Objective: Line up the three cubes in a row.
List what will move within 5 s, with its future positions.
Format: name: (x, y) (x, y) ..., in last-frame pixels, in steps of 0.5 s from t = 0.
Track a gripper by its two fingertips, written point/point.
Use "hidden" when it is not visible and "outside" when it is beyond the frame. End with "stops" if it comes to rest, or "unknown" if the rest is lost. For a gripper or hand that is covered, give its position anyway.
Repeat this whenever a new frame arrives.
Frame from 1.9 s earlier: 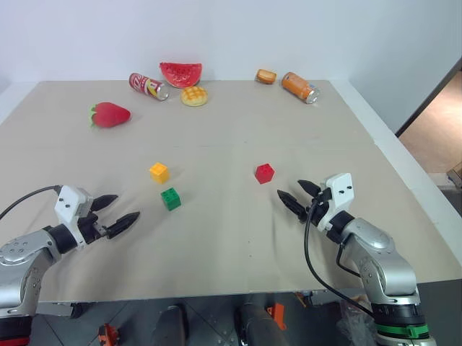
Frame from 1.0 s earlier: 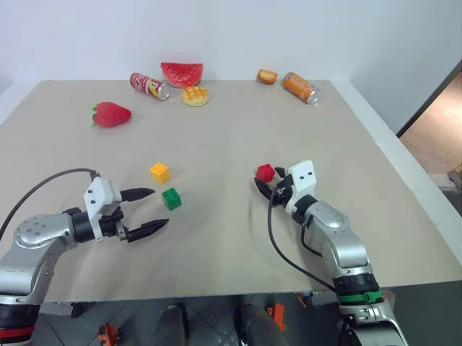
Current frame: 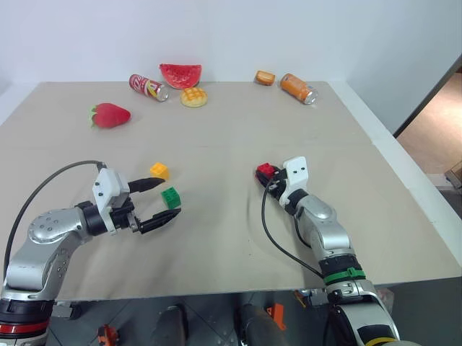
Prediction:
red cube: (266, 172) (250, 188) (249, 195) (248, 202) (247, 206) stops
green cube: (171, 199) (171, 199) (171, 199) (171, 199) (171, 199) (171, 199) (172, 199) (178, 199) (193, 200) (208, 200) (214, 200)
left gripper: (165, 180)/(181, 209) (164, 170)/(178, 199) (160, 173)/(174, 201) (156, 175)/(171, 202) (157, 187)/(171, 214) (161, 196)/(175, 222) (169, 190)/(180, 205) (182, 187)/(188, 197) (199, 188)/(203, 200) (216, 189)/(217, 203) (205, 182)/(208, 200)
right gripper: (270, 165)/(256, 170) (250, 178)/(241, 192) (247, 184)/(241, 202) (244, 190)/(241, 212) (254, 194)/(253, 221) (266, 177)/(263, 206) (266, 166)/(260, 197) (267, 168)/(259, 199) stops

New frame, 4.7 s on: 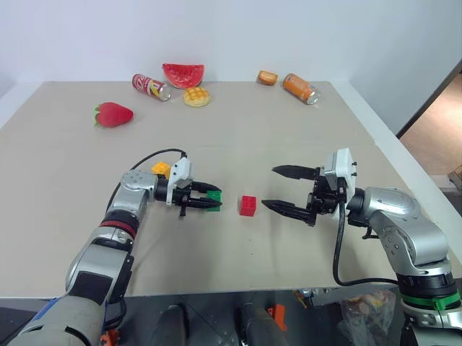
yellow cube: (160, 172) (160, 172) (160, 172) (160, 172) (160, 172) (160, 172) (163, 176) (171, 189) (176, 196) (179, 197) (179, 199)
left gripper: (222, 190)/(222, 203) (195, 177)/(199, 198) (167, 164)/(175, 192) (138, 165)/(158, 177) (147, 168)/(168, 179) (156, 167)/(173, 174) (162, 171)/(175, 179) (172, 182)/(182, 196) (179, 188)/(186, 204) (181, 189)/(188, 205) (178, 188)/(183, 208)
right gripper: (271, 169)/(261, 201) (269, 167)/(259, 199) (266, 164)/(256, 196) (255, 167)/(246, 199) (253, 166)/(243, 199) (256, 166)/(246, 199) (256, 169)/(247, 202) (255, 173)/(248, 206) stops

